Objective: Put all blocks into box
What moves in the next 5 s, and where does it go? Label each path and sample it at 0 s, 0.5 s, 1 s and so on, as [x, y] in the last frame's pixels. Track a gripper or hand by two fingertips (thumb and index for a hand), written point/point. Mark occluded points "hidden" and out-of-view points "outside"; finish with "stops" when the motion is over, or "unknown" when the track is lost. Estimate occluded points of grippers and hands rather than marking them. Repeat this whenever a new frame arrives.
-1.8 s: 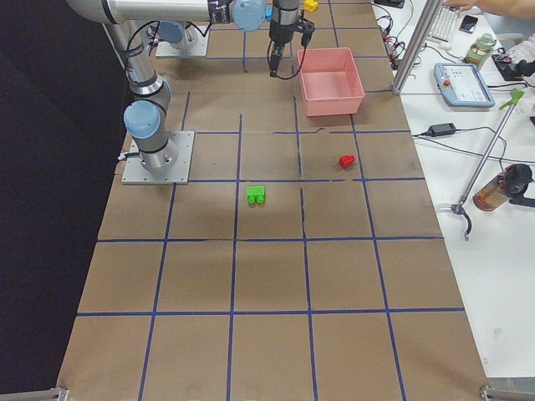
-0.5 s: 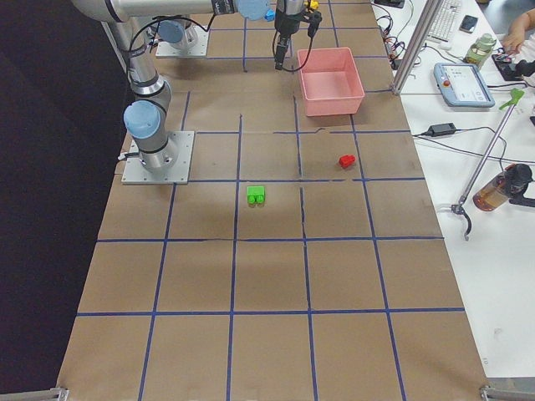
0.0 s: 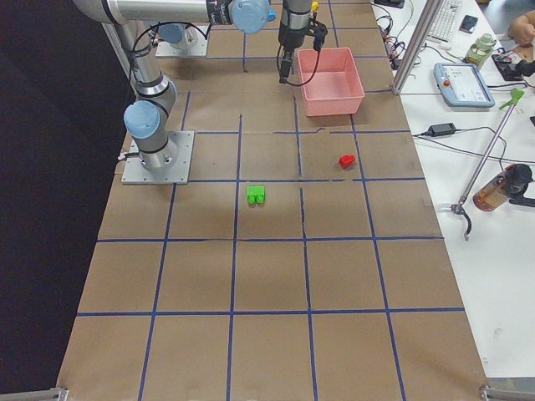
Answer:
human hand: [516, 52]/[512, 54] [519, 53]/[517, 57] [521, 55]/[523, 59] [524, 57]/[529, 61] stops
robot's left gripper: outside outside outside outside outside outside outside/[278, 0] [273, 3]/[263, 6] [272, 10]/[260, 13] [273, 12]/[260, 15] [272, 14]/[262, 17]
robot's right gripper: [286, 65]/[282, 83] [284, 97]/[280, 118] [266, 137]/[262, 160] [258, 151]/[254, 175] [259, 163]/[255, 185] [264, 170]/[263, 191] [263, 177]/[265, 197] [258, 181]/[260, 202] [254, 183]/[255, 203] [253, 185]/[255, 205] [256, 188]/[257, 207]

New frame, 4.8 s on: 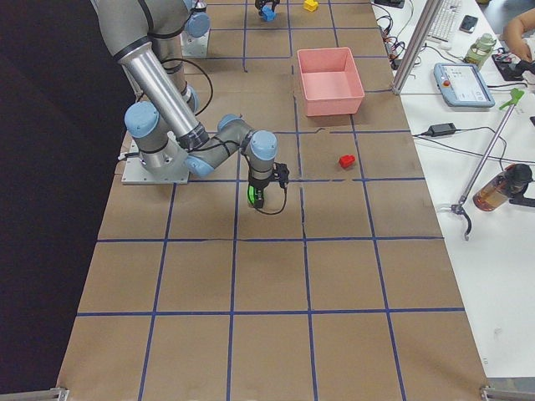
green block: [256, 195] [256, 195] [256, 195] [257, 194] [262, 193] [275, 167] [288, 141] [300, 117] [313, 98] [325, 78] [326, 85]
blue block: [267, 13] [275, 7] [284, 1] hidden [325, 24] hidden hidden hidden hidden [325, 73] [325, 73]
robot's left gripper: [273, 13]/[261, 16] [273, 13]/[264, 15] outside/[281, 2] [314, 1]/[304, 4] [331, 23]/[321, 28] [334, 41]/[325, 47] [332, 46]/[322, 52] [335, 35]/[321, 44] outside/[319, 7] outside outside
robot's right gripper: [256, 188]/[257, 207] [255, 187]/[255, 206] [255, 188]/[254, 206] [255, 191]/[254, 204] [262, 190]/[261, 204] [277, 166]/[277, 180] [293, 127]/[292, 141] [300, 120]/[299, 133] [317, 104]/[316, 116] [328, 73]/[327, 83] [326, 73]/[325, 83]

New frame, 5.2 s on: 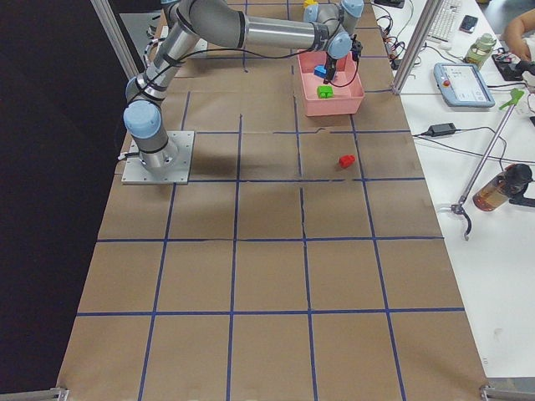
red block: [347, 161] [347, 161] [347, 161] [347, 161] [347, 161] [347, 161] [348, 161] [348, 161] [345, 144] [339, 119] [333, 94]
yellow block: [310, 5] [310, 5] [310, 5] [310, 5] hidden hidden hidden [328, 60] [326, 66] [325, 75] [323, 84]
robot's left gripper: outside outside/[312, 5] [315, 3]/[309, 9] [314, 5]/[309, 9] [314, 0]/[309, 4] outside [325, 6]/[323, 12] [331, 46]/[330, 53] [331, 56]/[329, 65] [330, 39]/[328, 52] [312, 2]/[311, 14]
robot's right gripper: [326, 71]/[325, 83] [337, 63]/[336, 78] [353, 85]/[356, 102] [352, 113]/[363, 130] [347, 133]/[361, 150] [345, 152]/[356, 169] [344, 155]/[352, 171] [347, 160]/[350, 167] [351, 150]/[354, 156] [341, 123]/[343, 130] [333, 93]/[334, 99]

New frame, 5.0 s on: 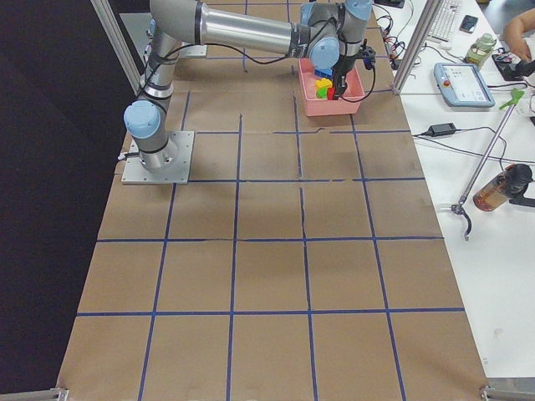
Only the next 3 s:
red block: [333, 94] [321, 75] [331, 80] [341, 85] stops
robot's left gripper: [312, 2]/[311, 14] outside outside stops
robot's right gripper: [333, 93]/[334, 99] [323, 76]/[322, 81] [322, 78]/[321, 84] [332, 69]/[330, 83] [334, 69]/[334, 84] [318, 70]/[318, 85] [293, 66]/[295, 82]

